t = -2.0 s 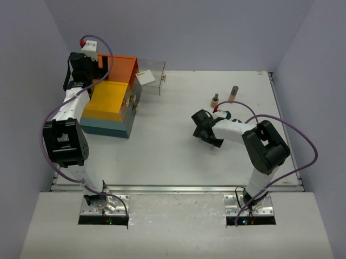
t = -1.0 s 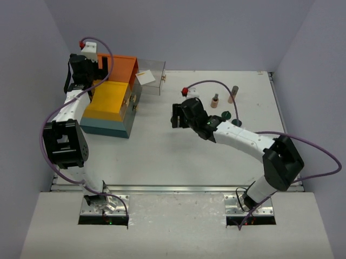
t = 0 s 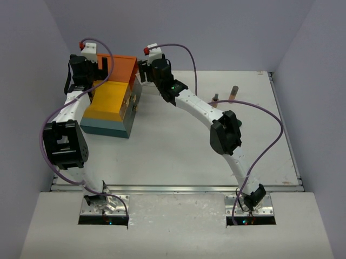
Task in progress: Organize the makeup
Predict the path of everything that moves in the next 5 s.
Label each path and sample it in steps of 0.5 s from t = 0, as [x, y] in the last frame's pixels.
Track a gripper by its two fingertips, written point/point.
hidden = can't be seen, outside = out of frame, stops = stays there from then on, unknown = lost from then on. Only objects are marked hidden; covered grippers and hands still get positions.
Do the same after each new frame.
white card with orange stripe: [143, 78] [148, 81] [151, 83] [151, 83] [139, 83] hidden hidden hidden hidden hidden hidden
small clear drawer: [150, 77] [150, 77] [150, 77] [150, 77] [138, 76] [125, 75] stops
robot's right gripper: [141, 69]/[154, 65] [137, 71]/[154, 65] [153, 74]/[162, 73] [167, 89]/[170, 89] [149, 81]/[151, 81] [132, 84]/[135, 85] [132, 96]/[138, 98] [130, 94]/[134, 97] [131, 93]/[135, 97] [132, 98]/[135, 101] [131, 98]/[134, 101]

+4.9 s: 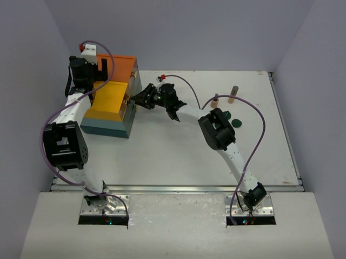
wide clear drawer: [119, 100] [124, 100] [134, 101] [143, 101] stops
square foundation bottle: hidden hidden hidden [224, 129] [224, 129] [224, 129] [224, 129] [224, 129] [223, 129] [222, 128] [204, 118]
robot's left gripper: [83, 67]/[103, 70] [82, 67]/[102, 70] [82, 67]/[102, 70] [82, 68]/[102, 70] [82, 68]/[102, 71] [85, 72]/[105, 75] [88, 78]/[108, 83] [91, 83]/[111, 89] [92, 84]/[111, 90] [96, 86]/[115, 93] [108, 91]/[124, 102]
robot's right gripper: [131, 98]/[134, 102] [131, 97]/[133, 99] [149, 99]/[150, 101] [169, 103]/[169, 103] [172, 100]/[182, 100] [199, 119]/[217, 115] [207, 123]/[225, 119] [213, 125]/[230, 124] [218, 129]/[228, 128] [218, 128]/[225, 126] [204, 120]/[211, 119]

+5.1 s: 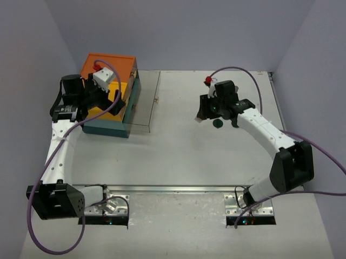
square foundation bottle: [202, 116] [166, 108] [158, 106] [157, 106] hidden hidden hidden hidden [149, 95] stops
robot's left gripper: [111, 91]/[126, 103] [148, 112]/[155, 132] [144, 102]/[155, 120] [150, 107]/[153, 113] [151, 104]/[155, 110] [140, 90]/[146, 94] [144, 89]/[150, 92] [143, 88]/[151, 92] [144, 79]/[155, 85] [127, 59]/[142, 66] [105, 82]/[120, 87]
robot's right gripper: [198, 115]/[205, 114] [161, 107]/[167, 107] [149, 109]/[154, 109] [147, 108]/[152, 109] [158, 99]/[167, 102] [186, 99]/[198, 102] [194, 104]/[209, 104] [198, 108]/[214, 108] [202, 107]/[219, 106] [209, 96]/[225, 95] [209, 99]/[222, 98]

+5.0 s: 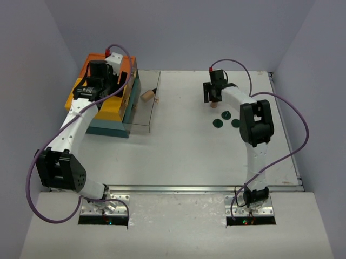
small round foundation bottle: [215, 101] [212, 101] [182, 96] [139, 108] [134, 111] [131, 113] [133, 112] [137, 113] [137, 113] [137, 113] [135, 110]
robot's left gripper: [105, 82]/[120, 87] [105, 87]/[120, 92] [104, 84]/[120, 89] [93, 88]/[110, 92] [91, 89]/[108, 93] [92, 89]/[109, 94] stops
robot's right gripper: [209, 100]/[221, 99] [212, 101]/[217, 100] [171, 93]/[176, 90] [132, 108]/[136, 105] [128, 111]/[132, 108] [125, 115]/[133, 110] [128, 110]/[137, 104] [130, 102]/[136, 98] [132, 107]/[137, 104] [132, 105]/[134, 105] [135, 100]/[136, 100]

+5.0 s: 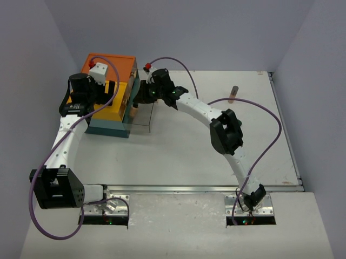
small round foundation bottle: [134, 110] [143, 111] [149, 112] stops
tall foundation tube with gray cap: [233, 94] [233, 94] hidden [233, 94] [233, 94] [233, 94] [234, 96] [203, 83] [165, 88] [148, 101] [131, 114]
robot's right gripper: [135, 100]/[136, 100] [131, 96]/[142, 93] [157, 80]/[174, 75] [226, 80]/[243, 82] [228, 85]/[242, 86] [230, 94]/[239, 94] [232, 90]/[237, 90] [210, 81]/[215, 80] [136, 84]/[141, 82] [132, 107]/[136, 106] [127, 109]/[135, 106]

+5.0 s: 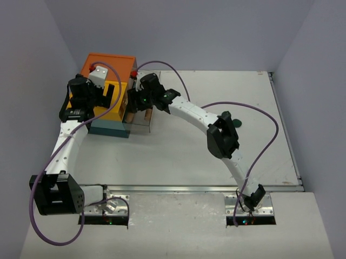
wide clear drawer: [143, 101] [143, 101] [143, 101] [143, 101] [141, 101] [129, 100] [119, 100] stops
tall foundation tube with gray cap: [131, 114] [136, 115] [141, 115] [141, 115] [141, 115] hidden hidden hidden hidden hidden hidden
robot's left gripper: [88, 88]/[107, 95] [87, 87]/[107, 94] [87, 87]/[106, 94] [79, 86]/[100, 92] [51, 84]/[73, 86] [60, 87]/[80, 89] [65, 87]/[84, 89] [67, 88]/[86, 91] [70, 91]/[88, 93] stops
robot's right gripper: [127, 109]/[135, 106] [129, 104]/[141, 99] [140, 96]/[152, 90] [164, 104]/[170, 105] [155, 103]/[160, 106] [148, 99]/[152, 102] [130, 98]/[133, 101] [132, 101]/[135, 104] [135, 113]/[140, 117] [134, 108]/[138, 113] [134, 104]/[135, 108]

